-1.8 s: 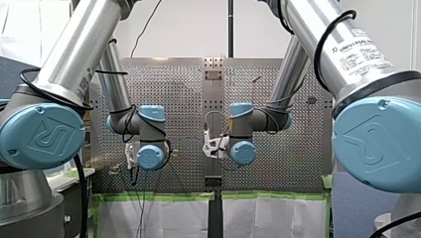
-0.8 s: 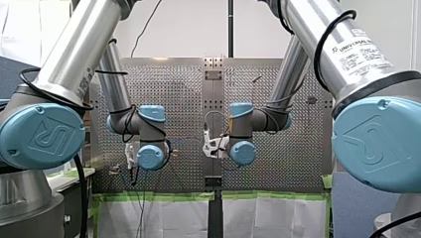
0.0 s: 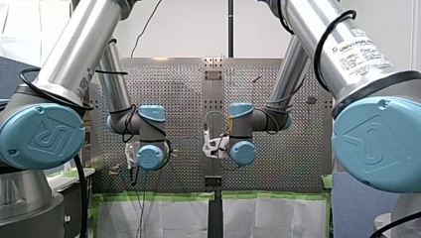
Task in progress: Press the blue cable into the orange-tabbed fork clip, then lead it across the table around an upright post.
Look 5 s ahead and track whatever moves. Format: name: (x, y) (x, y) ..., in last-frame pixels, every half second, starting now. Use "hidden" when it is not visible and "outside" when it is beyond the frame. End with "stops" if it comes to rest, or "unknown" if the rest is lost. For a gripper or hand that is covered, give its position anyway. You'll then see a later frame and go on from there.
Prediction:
blue cable: (164, 151) (164, 151) (164, 151) (164, 151) (164, 151) (165, 151) (166, 154) (166, 155) (166, 155) (163, 149) (160, 143)
robot's left gripper: (165, 145) (165, 145) (165, 145) (165, 145) (165, 145) (167, 145) (169, 146) (169, 146) (169, 146) (165, 141) (158, 136)
robot's right gripper: (226, 140) (226, 140) (226, 140) (226, 140) (226, 140) (226, 140) (228, 152) (229, 156) (229, 156) (230, 138) (234, 122)

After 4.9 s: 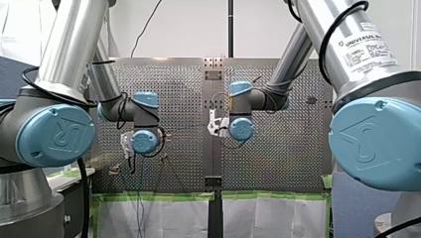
blue cable: (160, 142) (158, 149) (155, 154) (153, 157) (153, 160) (153, 163) (153, 168) (153, 166) (154, 164) stops
robot's left gripper: (159, 134) (152, 143) (142, 156) (143, 156) (141, 156) (145, 160) (145, 168) (144, 165) (144, 164) stops
robot's right gripper: (233, 124) (232, 131) (229, 142) (228, 153) (227, 159) (228, 161) (228, 165) (228, 163) (228, 161) (231, 161) (234, 161)

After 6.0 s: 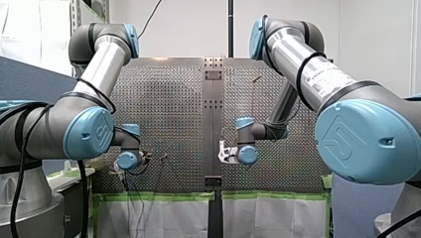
robot's left gripper: (146, 157) (146, 157) (145, 162) (150, 167) (151, 172) (151, 172) (149, 168) (152, 165) (156, 161) stops

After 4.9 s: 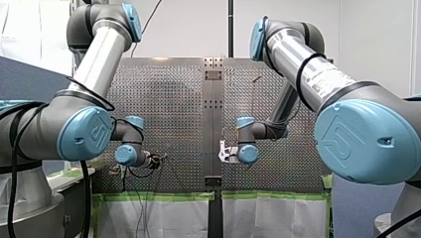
blue cable: (161, 159) (162, 157) (164, 155) (166, 153) (169, 149) (171, 146) (173, 143) (175, 140) (177, 137) stops
robot's right gripper: (238, 154) (239, 144) (238, 127) (238, 110) (236, 97) (236, 86) (236, 79) (235, 71) (241, 64) (247, 63) (254, 62)

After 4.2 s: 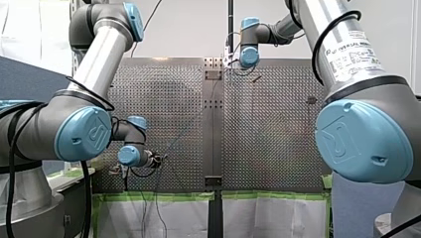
blue cable: (178, 136) (179, 136) (180, 137) (182, 137) (183, 137) (184, 137) (185, 137) (185, 138) (186, 137) stops
robot's right gripper: (244, 64) (250, 63) (256, 62) (262, 62) (268, 64) (274, 66) (277, 71) (277, 81) (277, 92) (277, 99) (277, 106)

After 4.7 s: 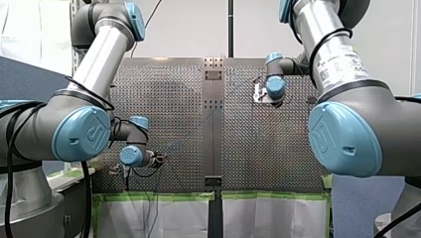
robot's right gripper: (277, 102) (277, 109) (278, 117) (278, 121) (278, 123) (277, 123) (277, 123) (277, 127) (277, 130) (278, 135) (279, 139)

